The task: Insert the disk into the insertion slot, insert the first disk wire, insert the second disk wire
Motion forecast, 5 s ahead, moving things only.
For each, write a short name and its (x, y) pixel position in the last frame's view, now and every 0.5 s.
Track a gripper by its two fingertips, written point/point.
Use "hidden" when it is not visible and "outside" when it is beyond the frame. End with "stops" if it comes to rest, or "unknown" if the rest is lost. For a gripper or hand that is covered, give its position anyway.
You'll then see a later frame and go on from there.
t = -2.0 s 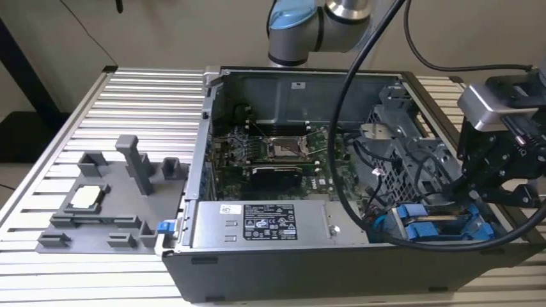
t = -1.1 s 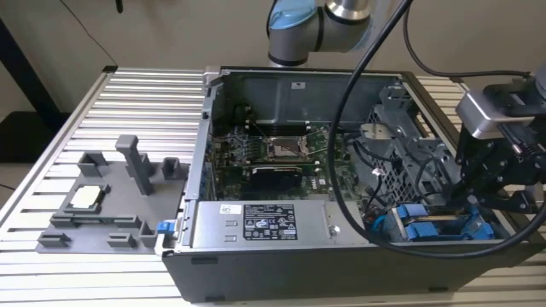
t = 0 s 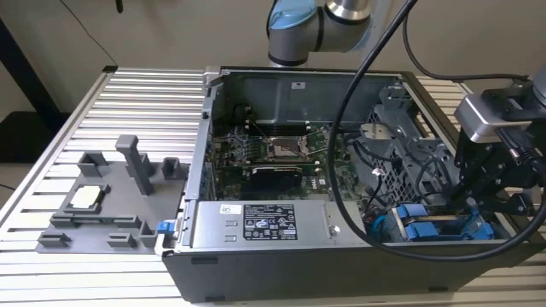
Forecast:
gripper: (455, 197)/(459, 203) (455, 197)/(459, 203) (455, 197)/(459, 203) (455, 198)/(458, 204) (454, 199)/(457, 205) (453, 200)/(456, 206) (452, 200)/(456, 207) (454, 195)/(460, 206) (462, 186)/(469, 197) (471, 177)/(478, 188) (475, 173)/(482, 184)

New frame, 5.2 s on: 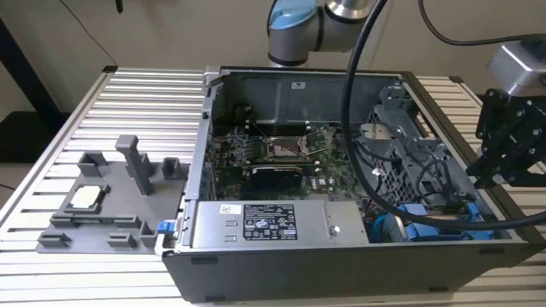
gripper: (475, 172)/(482, 184) (470, 166)/(477, 177) (461, 154)/(467, 164) (455, 148)/(461, 157) (442, 148)/(448, 157) (427, 148)/(433, 157) (412, 148)/(417, 158) (406, 148)/(410, 158) (404, 149)/(409, 159) (401, 150)/(407, 159) (396, 151)/(401, 160)

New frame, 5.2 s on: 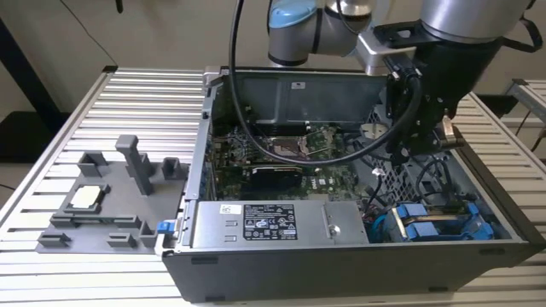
gripper: (394, 151)/(399, 160) (392, 151)/(397, 159) (393, 154)/(399, 163) (393, 153)/(398, 162) (393, 155)/(398, 163) (392, 155)/(398, 163) (393, 155)/(398, 163) (394, 157)/(396, 161) (394, 158)/(396, 161) (400, 161)/(402, 164) (404, 164)/(406, 167)

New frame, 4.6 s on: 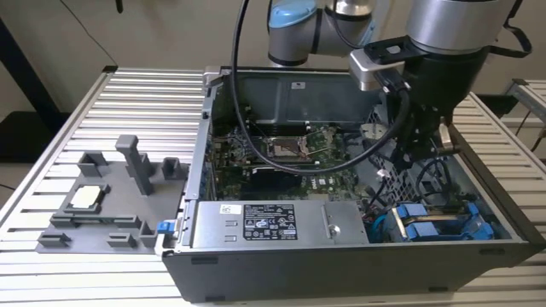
thick black disk wire: (379, 159) (381, 161) (384, 162) (387, 163) (390, 165) (393, 166) (396, 168) (398, 169) stops
gripper: (401, 162)/(403, 165) (404, 164)/(406, 167) (405, 164)/(407, 168) (408, 167)/(410, 170) (413, 172)/(416, 176) (419, 178)/(421, 181) (425, 182)/(428, 186) (432, 187)/(435, 191) (436, 188)/(438, 192) (431, 180)/(433, 183) (433, 182)/(435, 186)

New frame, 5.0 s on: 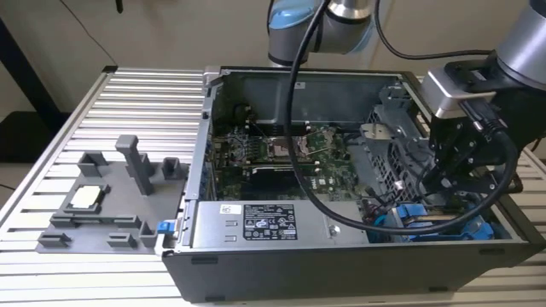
gripper: (433, 182)/(435, 186) (435, 186)/(437, 189) (440, 188)/(442, 192) (444, 192)/(446, 196) stops

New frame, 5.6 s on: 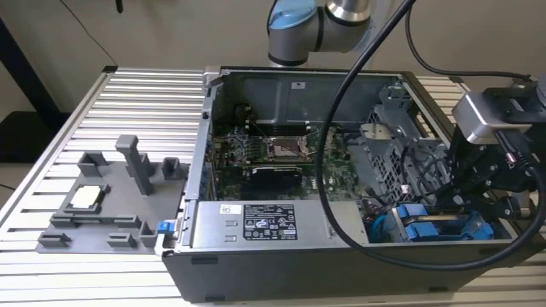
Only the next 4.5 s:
gripper: (444, 196)/(446, 200) (443, 196)/(445, 200) (443, 197)/(445, 201) (443, 198)/(445, 202) (442, 199)/(444, 204) (441, 201)/(442, 205) (440, 201)/(442, 205) (443, 194)/(447, 203) (449, 187)/(453, 196) (458, 177)/(462, 186)

